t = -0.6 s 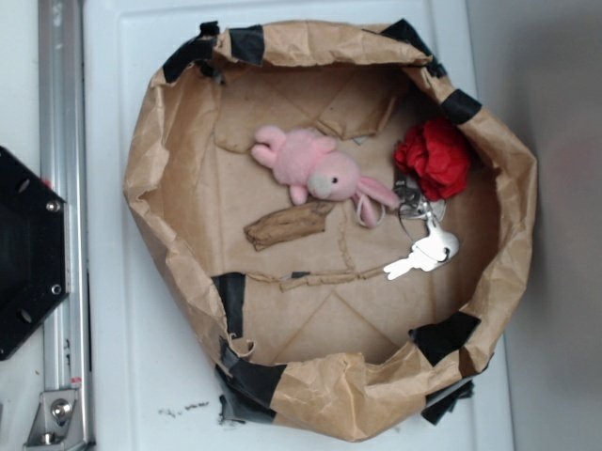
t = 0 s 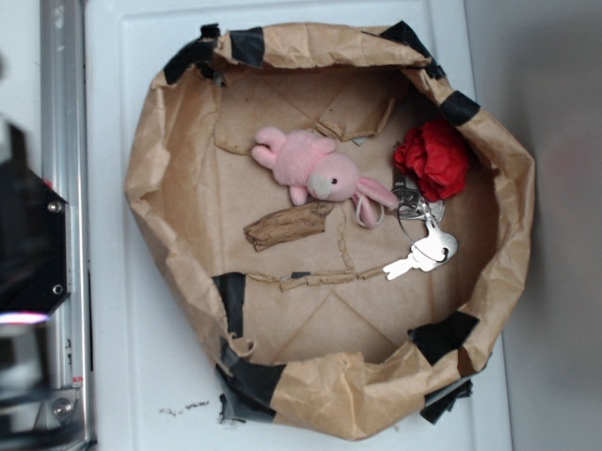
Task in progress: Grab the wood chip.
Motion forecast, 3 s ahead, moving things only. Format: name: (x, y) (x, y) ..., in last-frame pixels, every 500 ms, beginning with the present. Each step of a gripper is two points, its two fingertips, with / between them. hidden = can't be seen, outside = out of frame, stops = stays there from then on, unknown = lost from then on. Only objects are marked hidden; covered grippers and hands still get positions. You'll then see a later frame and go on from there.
brown wood chip: (287, 225) hidden hidden (287, 224) (288, 223) (287, 218) (280, 210)
black robot gripper: outside outside (262, 171)/(281, 252) (279, 185)/(298, 253) (288, 198)/(300, 239) (289, 201)/(299, 231) (282, 192)/(293, 225)

